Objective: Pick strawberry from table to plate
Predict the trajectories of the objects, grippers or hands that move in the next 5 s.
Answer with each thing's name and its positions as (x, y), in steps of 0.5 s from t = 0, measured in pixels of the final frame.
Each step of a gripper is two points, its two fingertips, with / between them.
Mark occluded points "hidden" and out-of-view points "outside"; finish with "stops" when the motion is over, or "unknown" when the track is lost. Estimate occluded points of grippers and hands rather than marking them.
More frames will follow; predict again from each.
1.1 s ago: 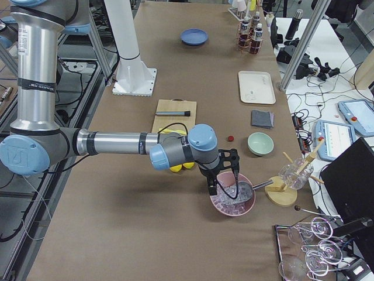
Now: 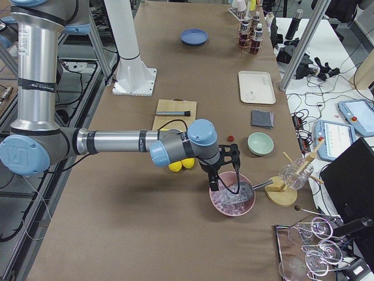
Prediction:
blue plate: (194, 37) (194, 37) (194, 37) (194, 37) (194, 37) (194, 37) (198, 38) (202, 40) (204, 47) (204, 59) (204, 71)
right gripper: (214, 191)/(214, 189) (215, 189)/(215, 187) (217, 185)/(217, 183) (220, 179)/(220, 177) (222, 176)/(221, 174) (224, 173)/(224, 171) (227, 167)/(227, 165) (231, 159)/(230, 158) (233, 153)/(232, 151) (234, 147)/(233, 145) (235, 142)/(234, 139)
left gripper: outside outside outside (208, 18)/(208, 16) (203, 26)/(203, 24) (200, 32)/(200, 30) (201, 33)/(201, 31) (204, 34)/(204, 32) (204, 40)/(204, 38) (204, 51)/(204, 49) (203, 62)/(203, 60)

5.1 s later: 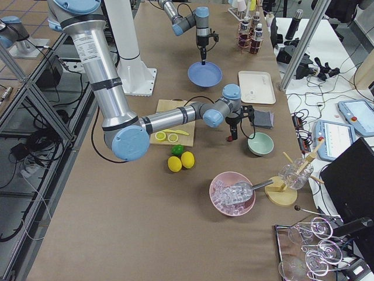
blue plate: (205, 74) (201, 78) (200, 81) (200, 82) stops
red strawberry: (230, 139) (230, 139) (226, 129) (220, 113) (213, 96) (202, 87) hidden hidden hidden hidden (196, 85)
right gripper: (235, 140)/(234, 138) (232, 143)/(231, 138) (227, 134)/(226, 129) (220, 117)/(220, 113) (212, 99)/(214, 96) (201, 89)/(203, 87) (202, 95)/(204, 93) (216, 109)/(216, 108) (227, 131)/(227, 129) (233, 170)/(234, 168) (239, 209)/(240, 206)
left gripper: (203, 65)/(203, 63) (200, 69)/(200, 67) (201, 66)/(201, 63) (207, 56)/(207, 54) (213, 47)/(213, 45) (217, 38)/(217, 36) (220, 28)/(220, 26) (222, 18)/(222, 16) (223, 11)/(223, 9) outside outside

